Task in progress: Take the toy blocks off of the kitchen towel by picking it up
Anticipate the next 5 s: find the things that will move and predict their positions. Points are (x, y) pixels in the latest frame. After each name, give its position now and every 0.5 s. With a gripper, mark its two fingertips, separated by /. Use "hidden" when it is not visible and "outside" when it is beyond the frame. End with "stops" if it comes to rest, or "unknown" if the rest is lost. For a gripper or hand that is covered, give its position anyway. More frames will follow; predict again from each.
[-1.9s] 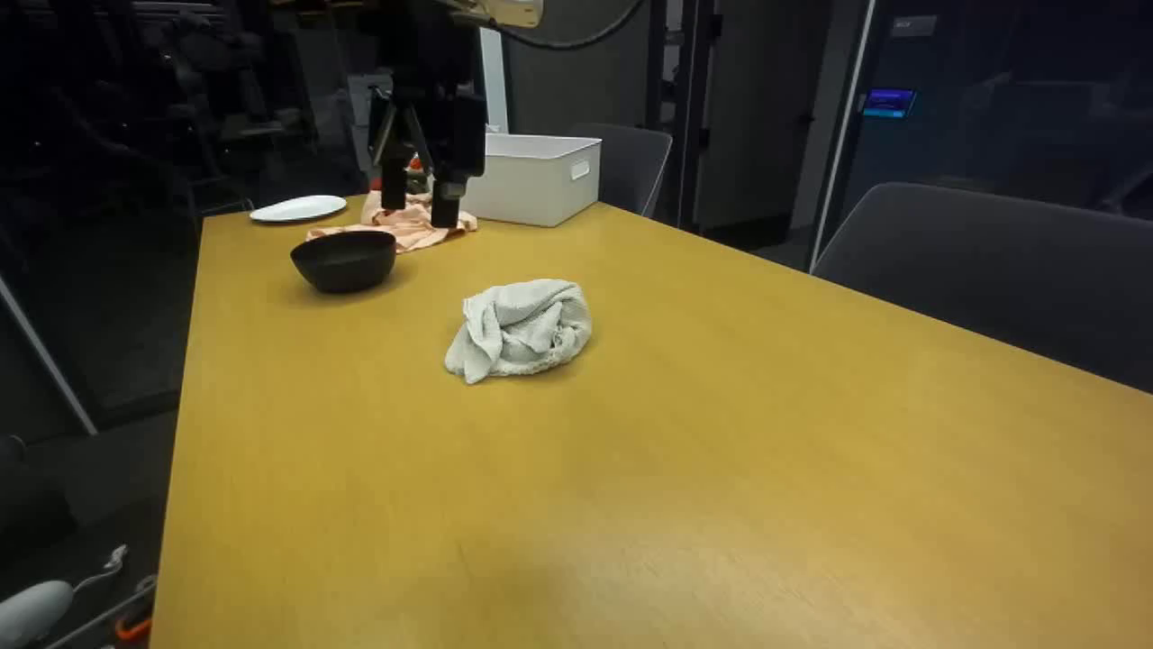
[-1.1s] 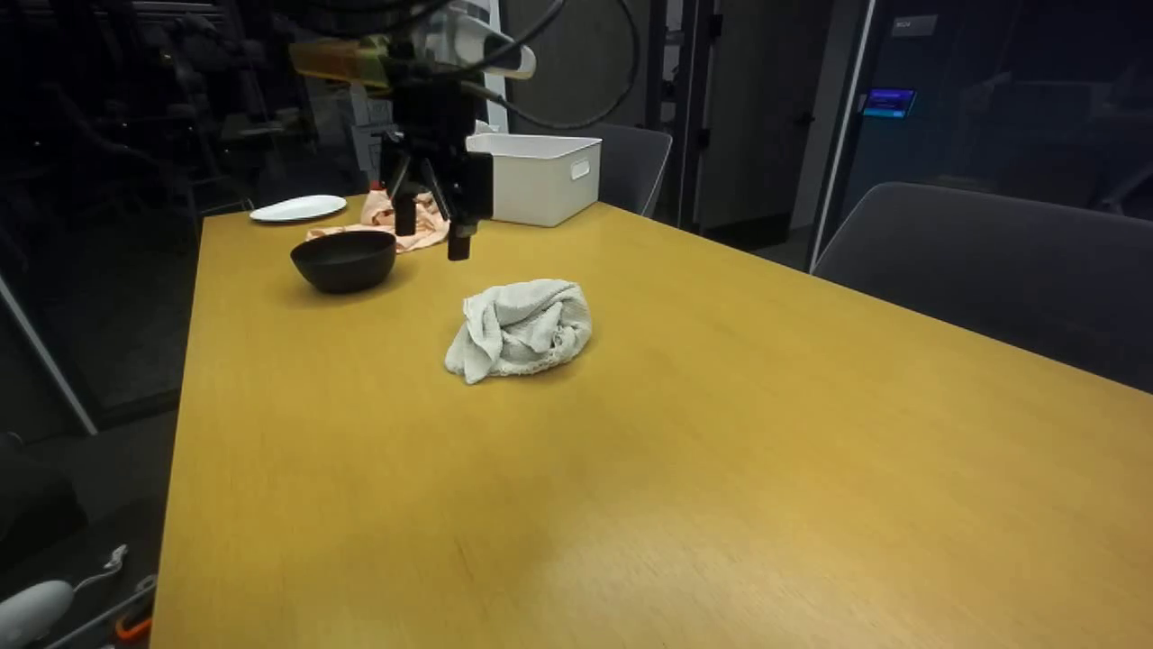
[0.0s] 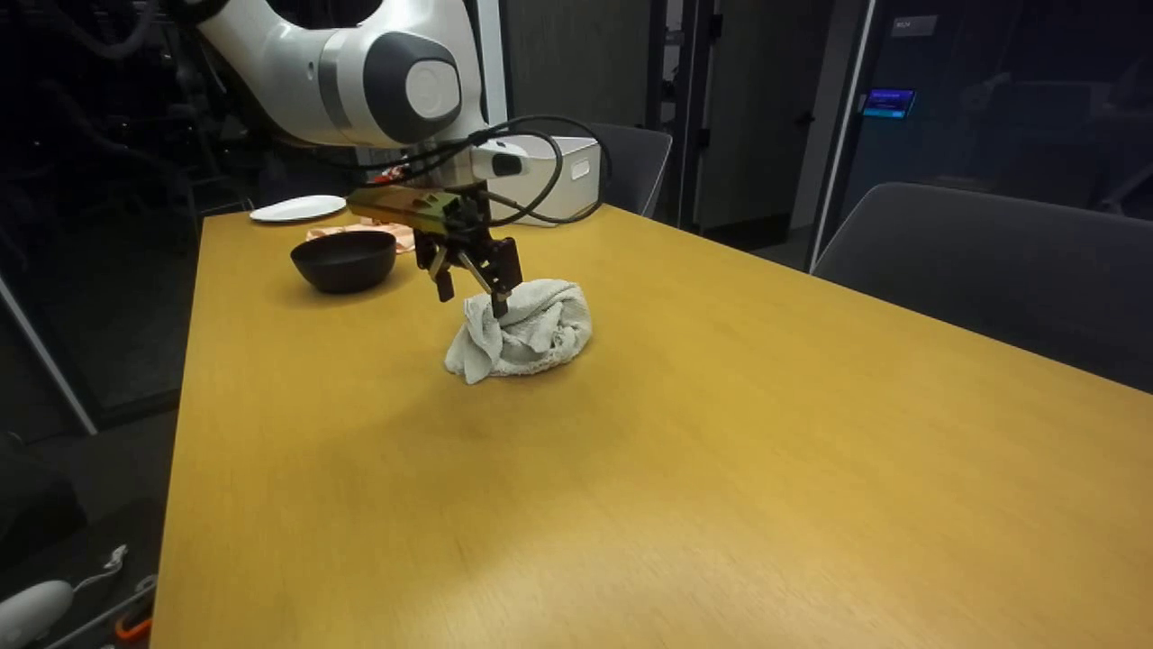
white kitchen towel: (521, 330) (521, 330) (526, 331) (531, 326) (537, 315) (551, 305) (573, 293) (587, 287) stops
gripper: (500, 315)/(450, 301) (509, 323)/(469, 313) (505, 329)/(495, 326) (531, 302)/(526, 301) (563, 235)/(559, 237) (574, 205)/(571, 208) (606, 191)/(602, 198) (611, 190)/(589, 222) (580, 225)/(536, 248) (549, 288)/(501, 294) (563, 286)/(516, 288)

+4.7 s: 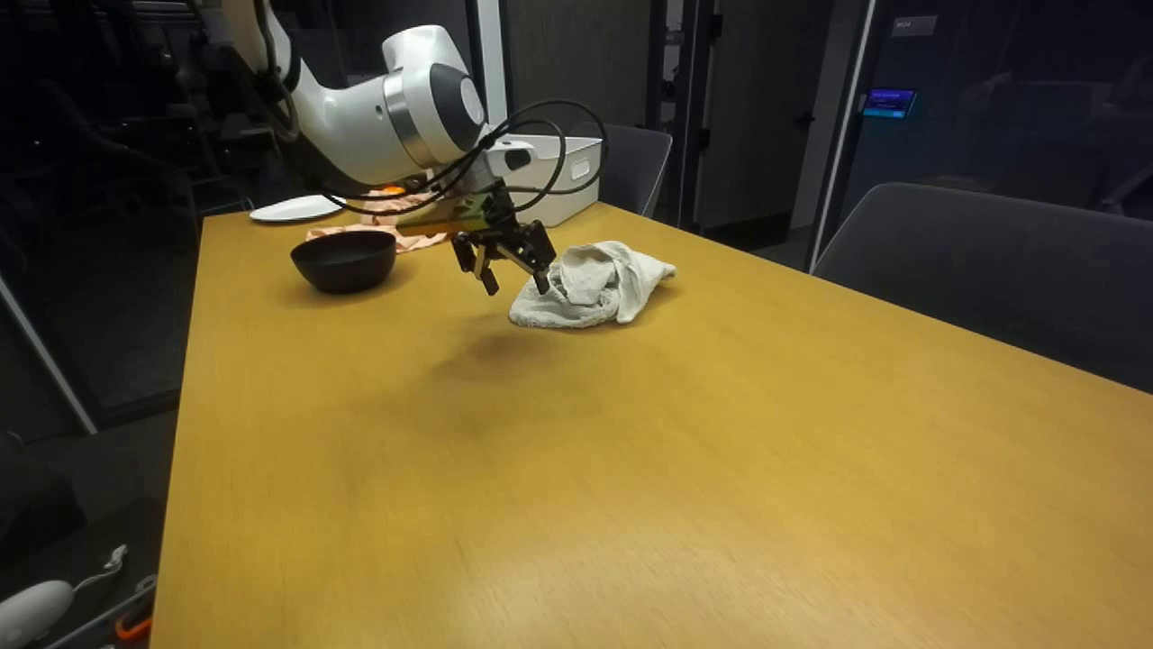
gripper: (544, 291)/(497, 293) (574, 284)/(528, 286) (592, 288)/(550, 286) (596, 297)/(563, 285) (588, 290)/(575, 283) (587, 289)/(581, 286) (605, 257)/(598, 255) (605, 262)/(588, 260) (608, 273)/(572, 267) (606, 291)/(576, 284) (597, 292)/(587, 290)

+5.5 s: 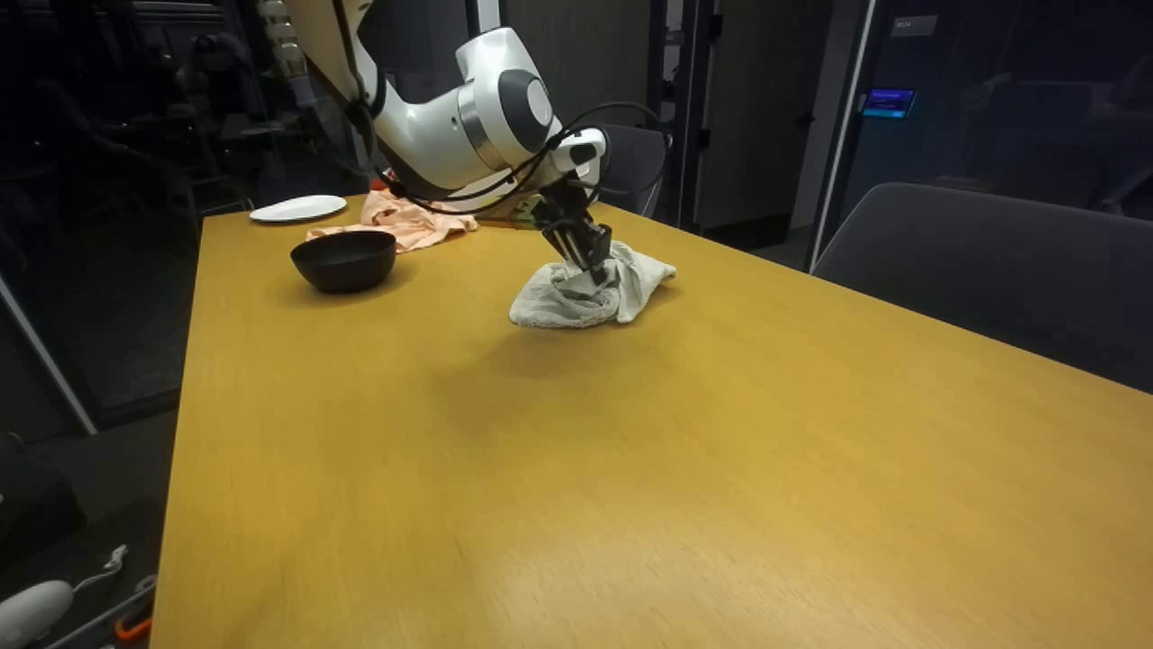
white kitchen towel: (587, 287) (587, 287) (587, 287) (587, 287) (587, 287) (591, 287) (593, 288) (599, 287) (622, 296) (646, 287) (657, 289)
gripper: (602, 282)/(594, 281) (627, 260)/(619, 260) (625, 255)/(609, 256) (566, 271)/(529, 259) (553, 302)/(513, 289) (572, 305)/(528, 301) (573, 320)/(535, 314) (568, 322)/(554, 319) (603, 331)/(598, 332) (651, 275)/(647, 278) (683, 166)/(680, 171)

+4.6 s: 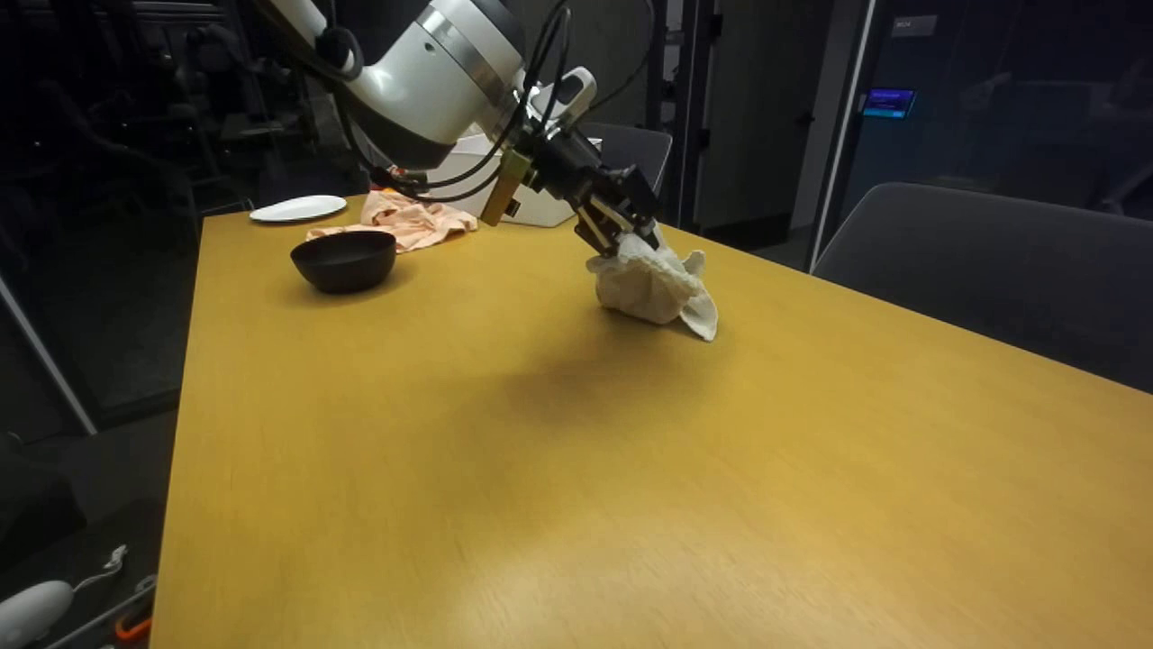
white kitchen towel: (650, 285) (658, 290) (667, 296) (668, 316) (670, 337) (670, 337) (670, 337) (670, 337) (668, 335) (662, 332) (647, 318)
gripper: (659, 254)/(655, 257) (687, 149)/(684, 155) (660, 188)/(656, 194) (606, 237)/(603, 238) (556, 269)/(544, 269) (550, 322)/(510, 314) (593, 322)/(552, 307) (625, 328)/(593, 308) (621, 331)/(603, 319) (610, 324)/(608, 322) (605, 275)/(602, 273)

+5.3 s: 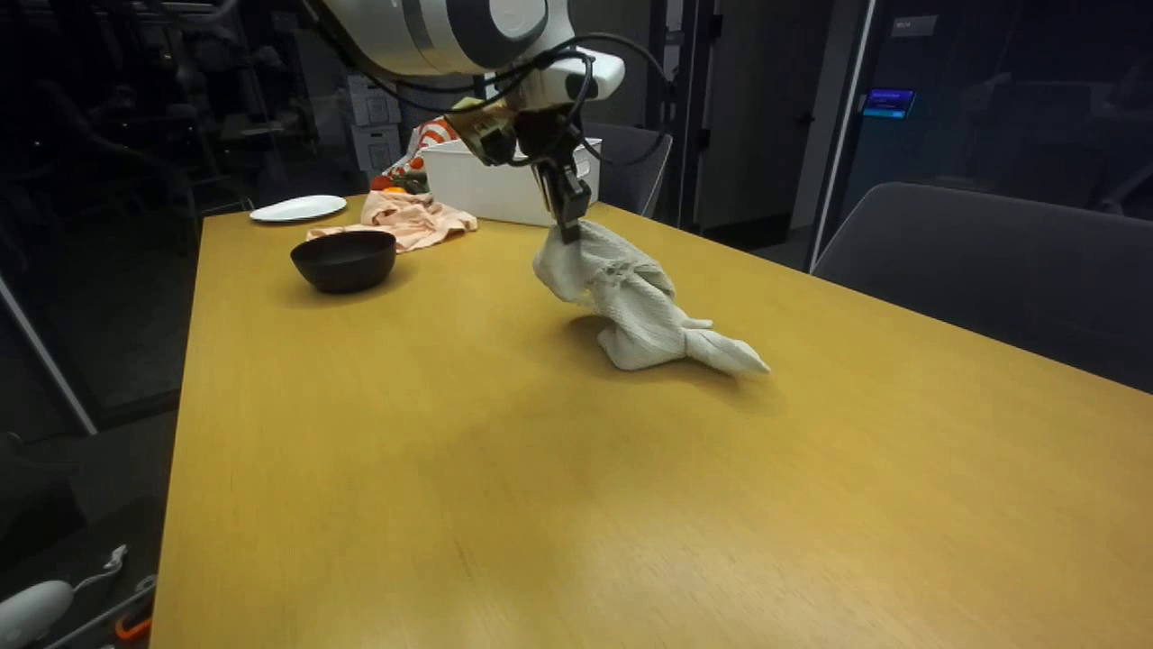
white kitchen towel: (631, 303) (545, 281) (530, 308) (531, 336) (560, 358) (572, 372) (573, 375) (573, 375) (574, 376) (579, 378) (586, 377)
gripper: (572, 241)/(569, 238) (498, 216)/(496, 212) (476, 291)/(475, 289) (532, 337)/(531, 336) (627, 339)/(623, 338) (643, 303)/(633, 308) (546, 296)/(537, 286) (481, 324)/(466, 302) (485, 346)/(468, 326) (535, 343)/(520, 324) (547, 355)/(539, 341)

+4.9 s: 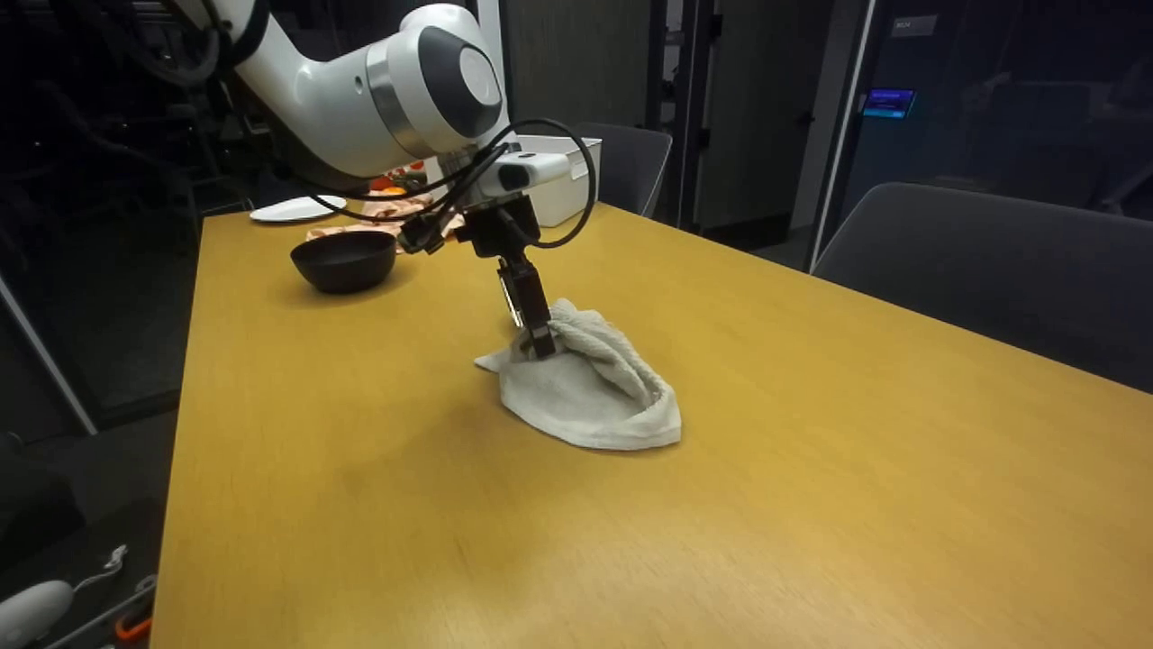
white kitchen towel: (582, 380) (597, 368) (613, 352) (621, 331) (594, 325) (566, 320) (549, 315) (541, 310) stops
green toy block: hidden hidden hidden hidden hidden (553, 310) (549, 305) (542, 296) stops
gripper: (547, 354)/(536, 337) (550, 351)/(548, 346) (593, 293)/(591, 291) (595, 249)/(592, 246) (540, 245)/(537, 240) (528, 237)/(523, 232) (542, 235)/(536, 232) (509, 236)/(493, 223) (510, 268)/(476, 230) (509, 276)/(464, 248) (549, 288)/(500, 282)

